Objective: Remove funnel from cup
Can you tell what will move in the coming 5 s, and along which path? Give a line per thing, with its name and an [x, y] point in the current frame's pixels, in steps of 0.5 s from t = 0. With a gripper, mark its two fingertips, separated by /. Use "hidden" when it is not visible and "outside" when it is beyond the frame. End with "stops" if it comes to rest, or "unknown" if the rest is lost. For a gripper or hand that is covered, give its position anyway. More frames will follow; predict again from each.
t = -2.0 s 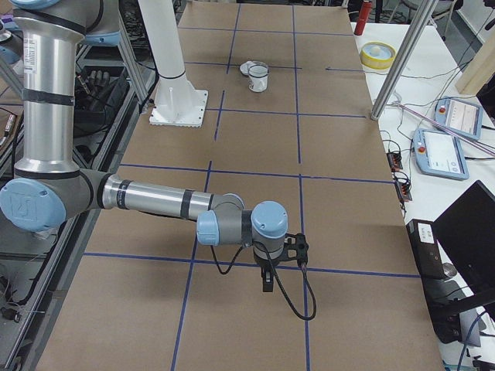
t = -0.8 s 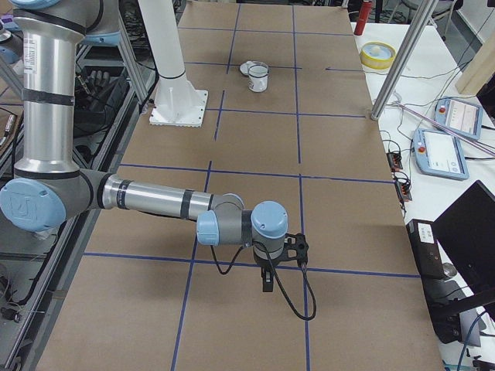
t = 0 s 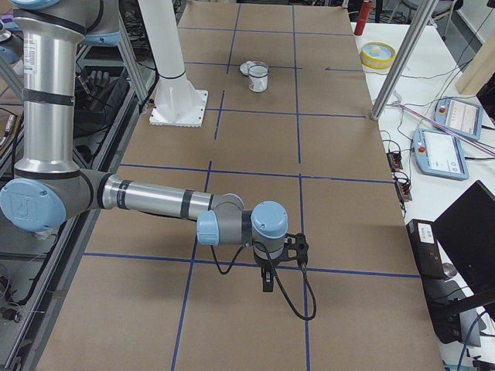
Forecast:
clear funnel: [258, 72] [258, 72] [258, 72] [258, 72] [259, 71] [261, 60] [266, 51] [292, 60] [310, 72] [316, 77] [317, 78]
robot's left gripper: outside/[286, 2] [281, 27]/[279, 32] [268, 55]/[269, 63] [262, 71]/[264, 79] [262, 79]/[262, 82] [262, 76]/[262, 76] [271, 53]/[272, 53] [306, 61]/[307, 61] [322, 71]/[323, 71] [321, 74]/[324, 73] [307, 66]/[317, 62]

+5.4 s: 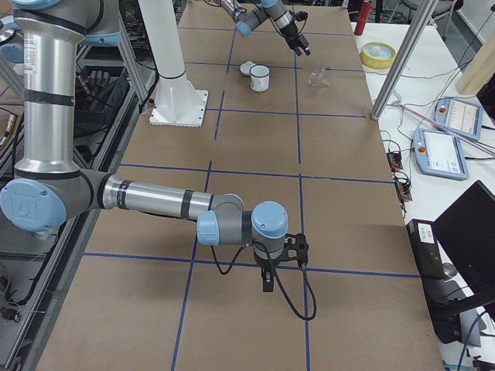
white lid with knob: [249, 68] [249, 68] [249, 68] [249, 68] [249, 68] [249, 68] [249, 68] [249, 68] [251, 58] [255, 52] [262, 53]
robot's left gripper: [289, 49]/[294, 50] [271, 39]/[271, 43] [255, 52]/[253, 59] [250, 59]/[249, 68] [252, 66]/[251, 72] [252, 65]/[251, 71] [251, 65]/[250, 71] [251, 66]/[250, 70] [252, 60]/[251, 64] [256, 45]/[256, 47] [263, 51]/[263, 53]

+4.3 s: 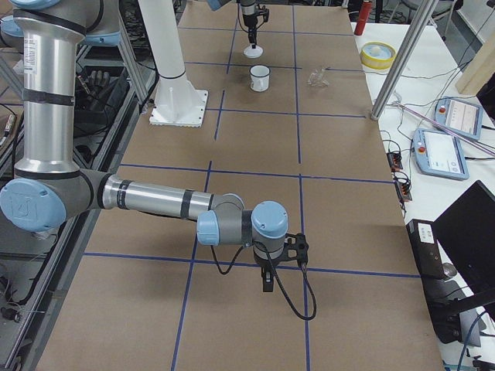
white lid with knob: [253, 51] [260, 53] [262, 57] [262, 62] [261, 64] [260, 66] stops
robot's left gripper: [255, 47]/[254, 50] [261, 48]/[260, 50] [265, 55]/[266, 58] [263, 61]/[263, 64] [262, 63]/[262, 66] [261, 65]/[261, 68] [261, 66]/[261, 69] [261, 67]/[261, 70] [261, 64]/[261, 70] [266, 53]/[265, 61] [278, 27]/[273, 34]

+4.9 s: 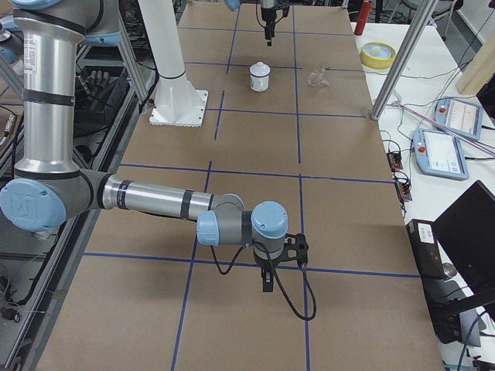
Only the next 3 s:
robot's left gripper: [276, 34]/[271, 41] [281, 4]/[275, 11] [270, 1]/[268, 6] outside/[267, 4] stops

